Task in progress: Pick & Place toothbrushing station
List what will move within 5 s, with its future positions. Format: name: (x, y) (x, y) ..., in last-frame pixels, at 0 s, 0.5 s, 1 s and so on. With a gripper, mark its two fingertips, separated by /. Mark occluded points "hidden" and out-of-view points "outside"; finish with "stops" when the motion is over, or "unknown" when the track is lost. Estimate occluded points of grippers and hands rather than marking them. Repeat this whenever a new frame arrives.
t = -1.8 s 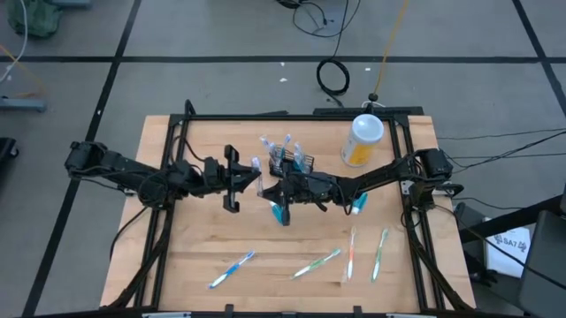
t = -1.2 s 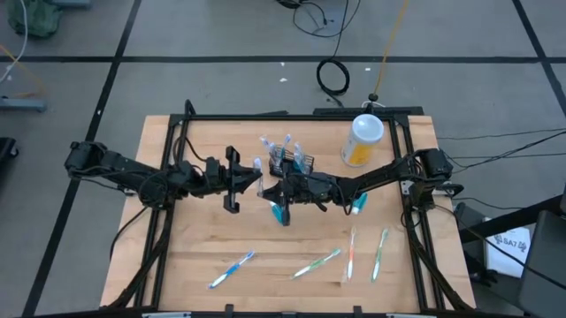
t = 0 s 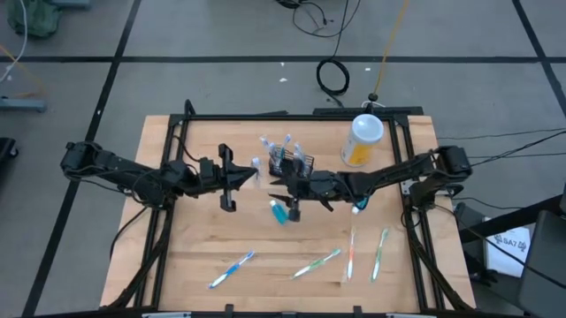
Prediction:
purple toothbrush: (256, 172) (267, 165) (277, 157) (279, 153) (273, 150) (274, 155) stops
robot's left gripper: (257, 170)/(257, 170) (264, 166)/(264, 166) (276, 151)/(276, 151) (279, 148)/(279, 148) (274, 148)/(274, 148) (276, 156)/(276, 157) (275, 157)/(275, 157) (273, 156)/(276, 160) (265, 157)/(272, 165) (274, 190)/(276, 200) (270, 198)/(267, 209)
robot's right gripper: (269, 194)/(271, 184) (288, 198)/(289, 189) (292, 190)/(294, 181) stops

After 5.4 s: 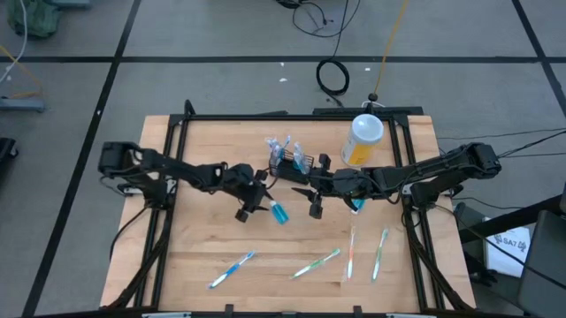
small teal bottle: (279, 212) (279, 212) (281, 213) (282, 214) (280, 200) (278, 176) (285, 167) (294, 164) (294, 168) hidden hidden
robot's left gripper: (273, 201)/(269, 210) (276, 200)/(271, 208) (275, 205)/(271, 211) (275, 207)/(272, 212) (270, 195)/(268, 200) (269, 169)/(266, 173) (278, 152)/(273, 155) (277, 149)/(273, 152) (283, 153)/(278, 154) (289, 159)/(284, 158) (293, 164)/(287, 163)
robot's right gripper: (293, 187)/(294, 179) (293, 187)/(295, 179) (293, 187)/(295, 179) (293, 187)/(295, 179) (301, 191)/(302, 183) (303, 192)/(305, 184) (314, 197)/(315, 189) (323, 200)/(325, 193) (318, 202)/(319, 194) (317, 209)/(317, 202) (317, 209)/(317, 201)

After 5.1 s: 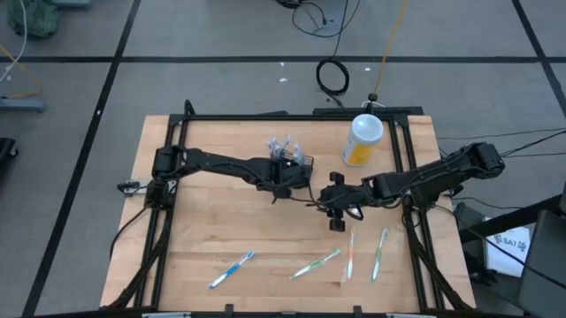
robot's left gripper: (294, 165)/(287, 164) (293, 163)/(287, 162) (298, 161)/(291, 161) (296, 160)/(289, 160) (285, 148)/(280, 152) (232, 138)/(235, 146) (220, 154)/(223, 161) (234, 178)/(236, 185) (232, 183)/(235, 190) stops
robot's right gripper: (317, 209)/(317, 201) (317, 209)/(317, 201) (317, 209)/(317, 202) (317, 209)/(317, 201) (316, 209)/(317, 201) (316, 209)/(317, 202) (333, 230)/(335, 224) (376, 242)/(383, 241) (380, 239)/(387, 239) (383, 236)/(389, 235) (380, 235)/(380, 234)

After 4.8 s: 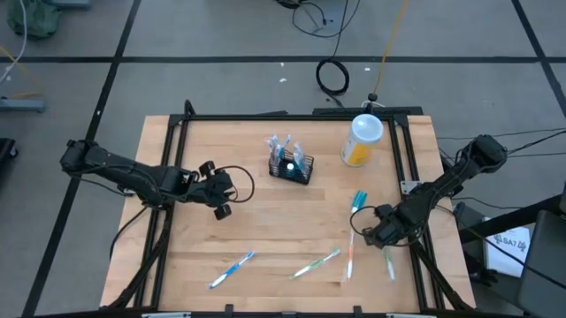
green toothbrush: (386, 255) (362, 221) (337, 186) (319, 156) (313, 145) (313, 149) (310, 157) (307, 159) (305, 161) (302, 164) (302, 165)
robot's right gripper: (384, 236)/(386, 236) (359, 220)/(359, 220) (328, 177)/(328, 177) (315, 138)/(315, 137) (313, 134)/(314, 133) (312, 144)/(313, 143) (312, 148)/(312, 148) (310, 149)/(311, 148) (307, 150)/(313, 145) (299, 163)/(304, 157) (296, 207)/(300, 198)

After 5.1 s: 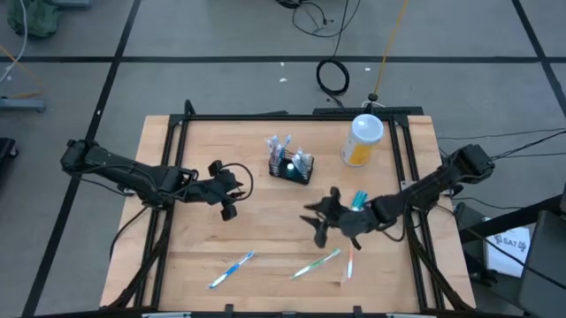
orange toothbrush: (351, 254) (352, 254) (353, 254) (355, 254) (339, 224) (323, 194) (310, 169) (308, 166) stops
robot's left gripper: (244, 185)/(246, 192) (245, 185)/(247, 192) (245, 184)/(247, 192) (245, 184)/(247, 192) (243, 201)/(243, 209) stops
robot's right gripper: (300, 216)/(304, 208) (345, 245)/(351, 241) (348, 236)/(355, 233) (349, 233)/(354, 231) (336, 230)/(336, 229) (309, 208)/(309, 208) (312, 159)/(312, 159) (306, 153)/(306, 153) (306, 154)/(306, 154) (306, 163)/(306, 163) (307, 165)/(307, 165)

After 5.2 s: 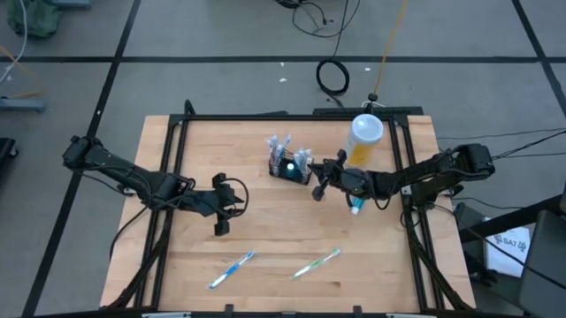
blue toothbrush: (232, 269) (232, 269) (232, 269) (232, 269) (232, 269) (236, 267) (240, 255) (245, 240) (252, 204) (270, 181) (280, 158)
robot's left gripper: (245, 202)/(245, 210) (245, 202)/(245, 210) (245, 203)/(246, 211) (250, 233)/(251, 241) (244, 255)/(246, 262) (245, 252)/(246, 260) (248, 241)/(248, 248) (253, 237)/(253, 238) (260, 194)/(260, 195) (279, 174)/(279, 174) (283, 137)/(283, 138)
robot's right gripper: (308, 165)/(308, 165) (305, 167)/(309, 162) (309, 168)/(313, 161) (310, 165)/(314, 159) (309, 171)/(313, 164) (309, 179)/(312, 172) stops

